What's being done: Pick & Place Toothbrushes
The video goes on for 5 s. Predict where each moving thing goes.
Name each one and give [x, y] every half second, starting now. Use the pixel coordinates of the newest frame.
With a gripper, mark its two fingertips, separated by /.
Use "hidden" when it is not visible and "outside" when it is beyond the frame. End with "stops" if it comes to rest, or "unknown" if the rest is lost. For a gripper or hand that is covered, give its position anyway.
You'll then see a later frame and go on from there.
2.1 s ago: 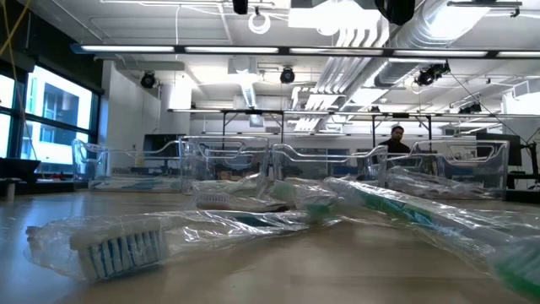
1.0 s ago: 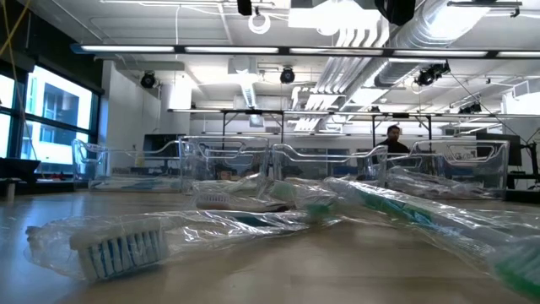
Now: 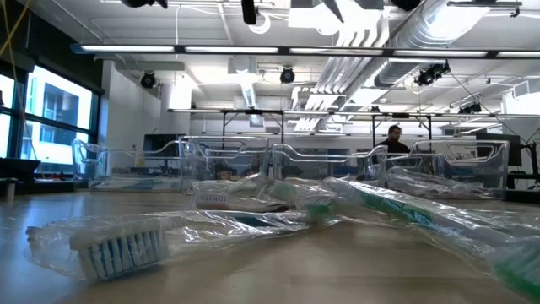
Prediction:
wrapped white and teal toothbrush: [331, 4] [289, 29] [249, 72] [242, 104] [235, 135] [236, 145] [235, 152] [239, 155] [237, 153] [236, 167] [235, 180]
robot's left gripper: outside outside [249, 57]/[249, 57] [236, 86]/[237, 86] [241, 116]/[241, 115] [236, 125]/[239, 124] [233, 127]/[242, 122] [233, 127]/[243, 122] [229, 130]/[242, 124] [235, 115]/[249, 112] [238, 115]/[251, 112]
robot's right gripper: outside outside outside/[393, 18] [375, 13]/[375, 41] [372, 9]/[372, 38] stops

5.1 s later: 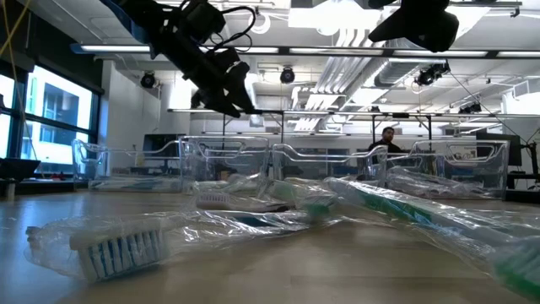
robot's left gripper: [239, 115]/[252, 111] [260, 92]/[273, 87] [266, 38]/[275, 29] [266, 1]/outside outside outside outside [232, 28]/[214, 6] [234, 92]/[215, 83] [227, 135]/[209, 133] [215, 174]/[202, 176]

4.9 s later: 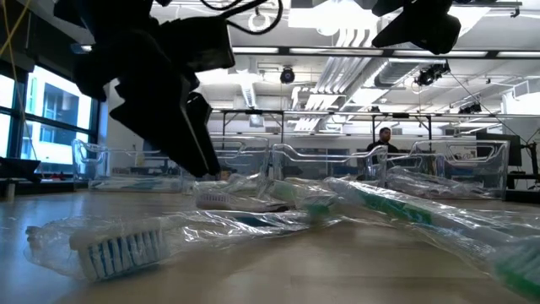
wrapped white and purple toothbrush: [268, 204] [268, 204] [268, 204] [268, 204] [268, 204] [268, 204] [270, 203] [272, 202] [324, 118] [326, 70] [306, 113]
wrapped pale green toothbrush: [319, 197] [319, 197] [319, 197] [319, 197] [319, 197] [319, 197] [320, 195] [322, 193] [346, 173] [327, 200] [325, 201]
robot's left gripper: [217, 169]/[203, 170] [212, 185]/[203, 190] [213, 184]/[205, 189] [220, 186]/[215, 193] [214, 196]/[209, 205] [220, 199]/[217, 205] [219, 200]/[218, 203] [219, 195]/[219, 195] [268, 106]/[268, 106] [291, 50]/[291, 50] [295, 63]/[295, 63]
robot's right gripper: [376, 16]/[376, 44] [376, 16]/[376, 43] [375, 16]/[376, 43] [376, 16]/[376, 44] [376, 17]/[376, 44] [376, 17]/[376, 44] [376, 18]/[376, 44] [376, 17]/[377, 44] [378, 16]/[378, 44] outside outside

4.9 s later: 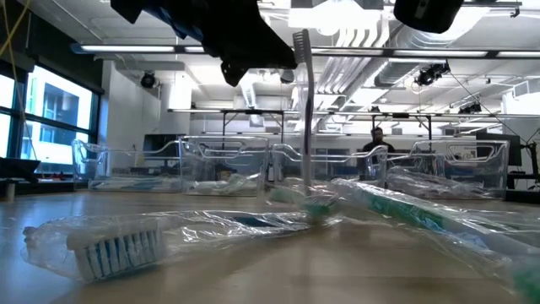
wrapped white and purple toothbrush: [305, 113] [306, 113] [308, 110] [312, 101] [314, 101] [321, 88] [320, 96] [319, 98] [330, 93] [363, 78] [382, 57]
robot's left gripper: [295, 62]/[295, 62] [296, 64]/[296, 64] [296, 61]/[296, 61] [302, 48]/[302, 48] [302, 47]/[302, 47] [307, 36]/[307, 36] [307, 37]/[307, 37] [307, 37]/[307, 37] [309, 38]/[308, 23] [291, 4]/outside outside
robot's right gripper: outside outside outside [410, 32]/[401, 47] [353, 68]/[343, 87] [318, 90]/[317, 103] [319, 97]/[319, 98] [320, 96]/[320, 96] [328, 94]/[328, 94] [360, 76]/[360, 76] [384, 54]/[384, 55]

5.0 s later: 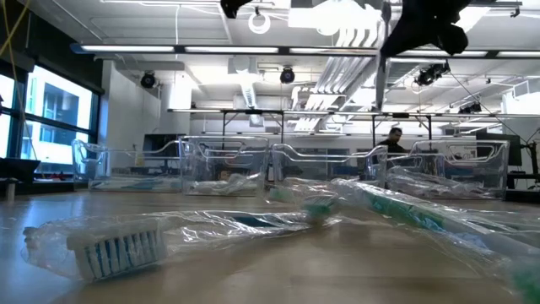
wrapped white and purple toothbrush: [382, 57] [412, 85] [421, 116] [429, 150] [432, 180] stops
robot's left gripper: outside outside outside outside [277, 0]/outside outside [276, 3]/outside [276, 3]/outside [276, 4]/outside [276, 6]/outside [271, 20]/[271, 9]
robot's right gripper: [384, 54]/[384, 55] [419, 86]/[420, 86] [424, 104]/[424, 104] [425, 137]/[426, 138] [416, 134]/[431, 135] [384, 82]/[390, 88] [371, 56]/[371, 56] [357, 22]/[357, 22] [349, 35]/[349, 35] [341, 45]/[341, 45] [343, 81]/[343, 81]

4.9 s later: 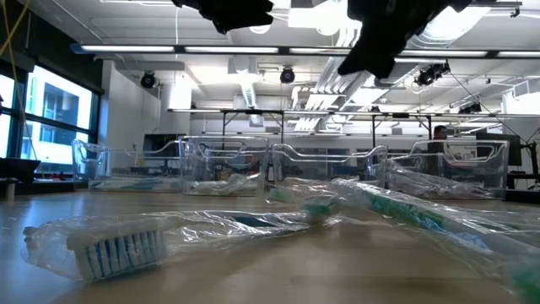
wrapped pale green toothbrush: [325, 201] [325, 201] [325, 201] [325, 201] [325, 201] [325, 201] [325, 201] [325, 201] [324, 201] [330, 200] [338, 175]
robot's left gripper: [272, 20]/[271, 8] [271, 21]/[271, 10] [271, 21]/[271, 10] [271, 21]/[271, 10] [271, 21]/[270, 10] [271, 22]/[270, 10] [271, 21]/[270, 10] [270, 23]/[269, 12] [270, 24]/[269, 13] [268, 0]/outside outside
robot's right gripper: [340, 72]/[340, 72] [345, 121]/[344, 122] [361, 166]/[350, 165] [364, 194]/[354, 191] [366, 195]/[357, 193] [366, 195]/[358, 193] [366, 195]/[358, 193] [367, 212]/[360, 209] [365, 212]/[363, 211] [374, 214]/[372, 213] [376, 184]/[374, 185]

